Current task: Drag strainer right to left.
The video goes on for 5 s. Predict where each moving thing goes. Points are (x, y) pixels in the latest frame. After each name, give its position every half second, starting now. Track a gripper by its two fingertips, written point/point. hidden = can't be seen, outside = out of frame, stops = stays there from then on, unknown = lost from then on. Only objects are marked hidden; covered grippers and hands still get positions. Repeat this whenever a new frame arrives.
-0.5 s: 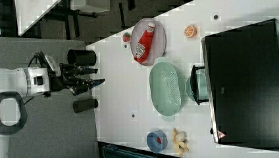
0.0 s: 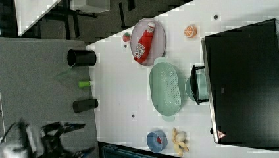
green oval strainer: (165, 89) (165, 89) (165, 89) (165, 89) (164, 89) (163, 90) (160, 91) (151, 95) (143, 98) (136, 97) (129, 97)
robot gripper: (85, 125)/(95, 148) (110, 111)/(118, 133) (134, 97)/(140, 117) (156, 85)/(160, 103) (156, 83)/(161, 101) (157, 82)/(161, 99) (155, 82)/(159, 98) (146, 87)/(149, 102) (140, 91)/(142, 106) (133, 90)/(135, 105) (126, 89)/(128, 103)

